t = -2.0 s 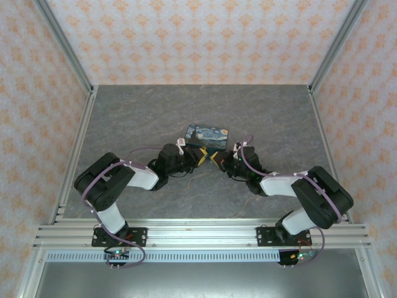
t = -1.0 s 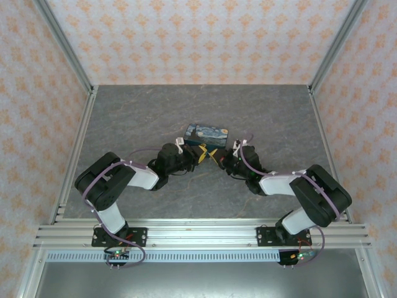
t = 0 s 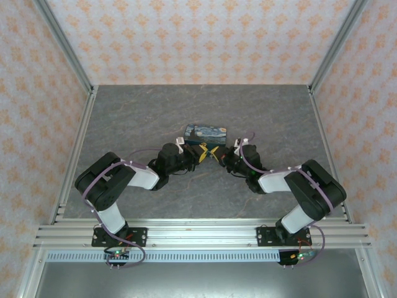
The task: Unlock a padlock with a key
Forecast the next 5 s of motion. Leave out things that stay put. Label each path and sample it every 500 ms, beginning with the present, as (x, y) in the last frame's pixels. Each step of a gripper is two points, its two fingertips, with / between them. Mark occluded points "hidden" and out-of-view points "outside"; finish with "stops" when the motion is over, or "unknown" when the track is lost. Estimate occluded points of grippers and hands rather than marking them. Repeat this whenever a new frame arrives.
small blue padlock: (207, 153) (207, 154) (207, 155) (207, 156) (207, 160) (208, 162) (207, 161) stops
small silver keys on a ring: (212, 156) (211, 158) (211, 160) (211, 161) (211, 165) stops
robot's left gripper: (209, 153)/(209, 152) (208, 152)/(208, 151) (207, 153)/(208, 152) (208, 159)/(208, 158) (206, 163)/(207, 162) (207, 164)/(208, 163) (206, 163)/(207, 162) (206, 162)/(207, 161) (206, 161)/(206, 160) (205, 161)/(206, 160) (205, 164)/(206, 163)
robot's right gripper: (211, 151)/(211, 151) (208, 150)/(208, 150) (207, 149)/(208, 151) (212, 149)/(218, 156) (211, 160)/(217, 159) (211, 171)/(217, 166) (207, 169)/(213, 164) (205, 167)/(210, 163) (205, 164)/(208, 162) (205, 163)/(207, 162) (207, 169)/(218, 163)

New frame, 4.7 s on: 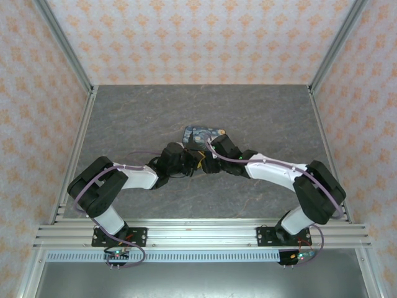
Starry Night tin box: (203, 142) (205, 143) (206, 144) (202, 139) (199, 134) stops
robot's left gripper: (206, 160)/(206, 159) (205, 165)/(206, 164) (197, 174)/(205, 163) (181, 172)/(195, 159) (177, 174)/(192, 162) (175, 157)/(192, 146) (174, 150)/(193, 141) stops
robot's right gripper: (203, 166)/(211, 161) (208, 170)/(221, 167) (203, 166)/(215, 167) (205, 153)/(217, 155) (206, 135)/(216, 139) (212, 151)/(217, 153) (207, 154)/(212, 155) (202, 153)/(207, 153) (201, 154)/(204, 154) (202, 153)/(204, 153) (205, 152)/(205, 152)

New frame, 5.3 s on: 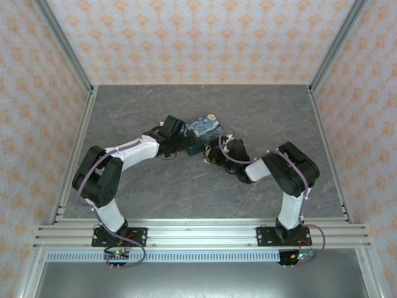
small blue padlock: (208, 151) (208, 150) (209, 150) (211, 148) (212, 146) (214, 143) (215, 141) (215, 138) (216, 133) (222, 137) (232, 156)
small silver keys on a ring: (206, 160) (206, 159) (206, 158) (206, 156) (207, 154) (208, 151) (209, 149) (210, 147) (211, 143) (218, 143) (228, 161)
robot's right gripper: (207, 153)/(207, 153) (207, 153)/(207, 153) (207, 152)/(207, 152) (209, 151)/(209, 151) (211, 149)/(211, 149) (213, 146)/(213, 146) (214, 145)/(214, 145) (213, 141)/(213, 141) (214, 134)/(214, 134) (220, 140)/(220, 140) (230, 160)/(232, 160)

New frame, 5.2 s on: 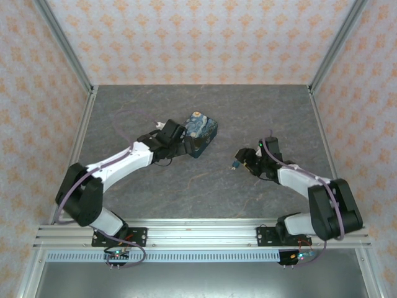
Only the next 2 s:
robot's left gripper: (168, 152)/(189, 147) (136, 140)/(161, 135) (104, 141)/(129, 137) (110, 142)/(132, 137) (118, 138)/(140, 136)
robot's right gripper: (235, 157)/(243, 163) (250, 138)/(267, 148) (273, 132)/(294, 141) (281, 131)/(303, 140) (276, 133)/(298, 138)

